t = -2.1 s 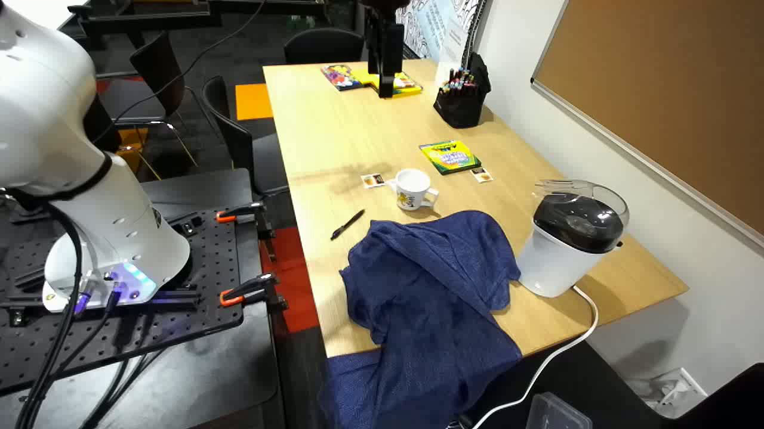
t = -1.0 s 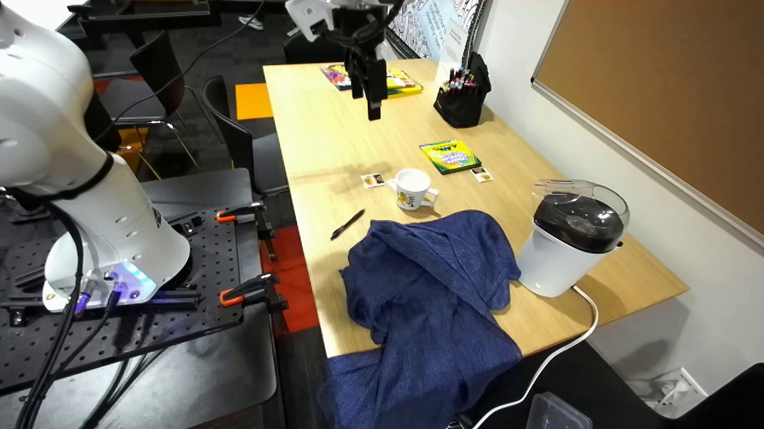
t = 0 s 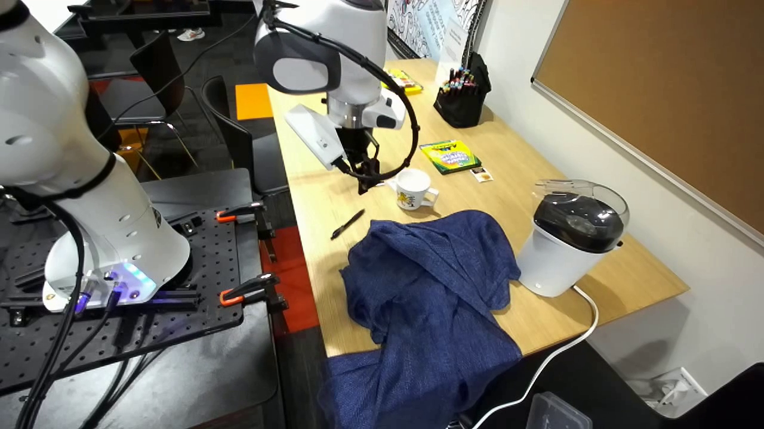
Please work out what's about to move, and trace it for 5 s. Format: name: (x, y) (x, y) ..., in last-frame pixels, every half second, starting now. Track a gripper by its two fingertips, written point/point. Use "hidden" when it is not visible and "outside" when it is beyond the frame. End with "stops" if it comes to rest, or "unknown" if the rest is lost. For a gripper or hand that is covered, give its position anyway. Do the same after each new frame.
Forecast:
black pen: (347, 224) (347, 224) (347, 224) (347, 224) (347, 224) (347, 224) (347, 224) (347, 224) (349, 224) (353, 217) (359, 195)
gripper: (364, 191)/(340, 166) (363, 211)/(339, 188) (370, 219)/(344, 200) (364, 214)/(339, 195) (366, 213)/(340, 196) (374, 216)/(346, 203) (370, 222)/(344, 209) (366, 225)/(346, 214) (363, 221)/(357, 217) (360, 213)/(357, 211) (370, 189)/(366, 187)

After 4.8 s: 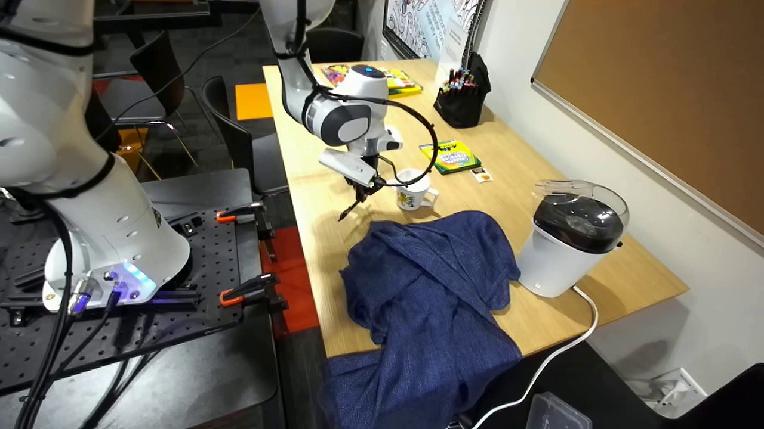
black pen: (355, 205) (366, 179) (376, 165) (386, 152) (396, 138) (411, 142) (425, 145) (439, 143) (453, 141) (449, 141) (447, 142)
gripper: (364, 200)/(360, 198) (378, 174)/(374, 173) (390, 156)/(386, 154) (407, 138)/(403, 136) (411, 135)/(407, 133) (430, 140)/(427, 140) (440, 139)/(436, 138) (456, 135)/(453, 135) (466, 130)/(464, 131) (460, 129)/(459, 130) (456, 132)/(455, 132)

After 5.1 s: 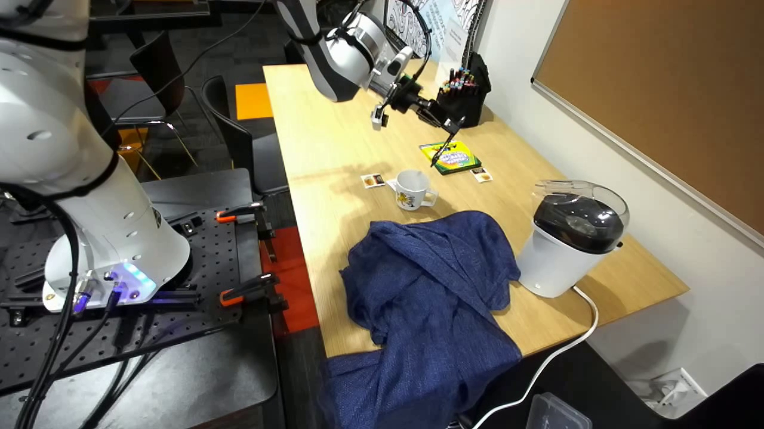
black pen: (446, 142) (446, 141) (446, 141) (445, 141) (437, 152) (430, 164) (422, 179) stops
gripper: (456, 132)/(455, 132) (460, 125)/(459, 125) (457, 124)/(457, 124) (451, 131)/(451, 130) (443, 142)/(443, 141) (435, 155)/(435, 154) (430, 163)/(430, 159) (425, 162)/(426, 153) (426, 146)/(427, 137) (433, 124)/(434, 116) (436, 105)/(438, 100)

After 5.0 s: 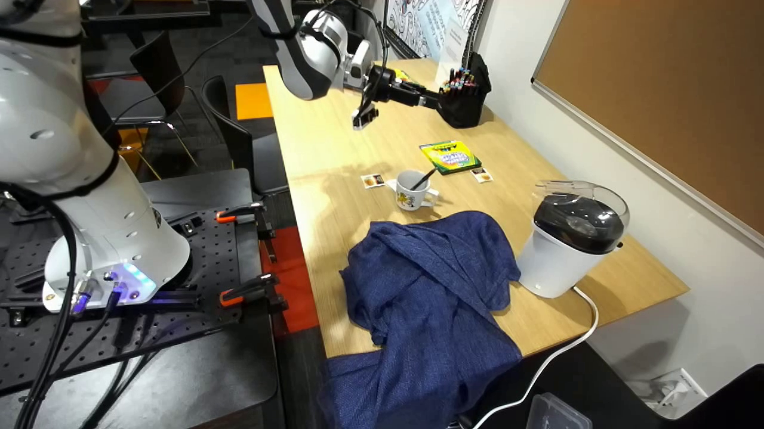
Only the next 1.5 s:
gripper: (436, 105)/(438, 100) (437, 101)/(432, 97) (433, 102)/(419, 96) (422, 106)/(404, 97)

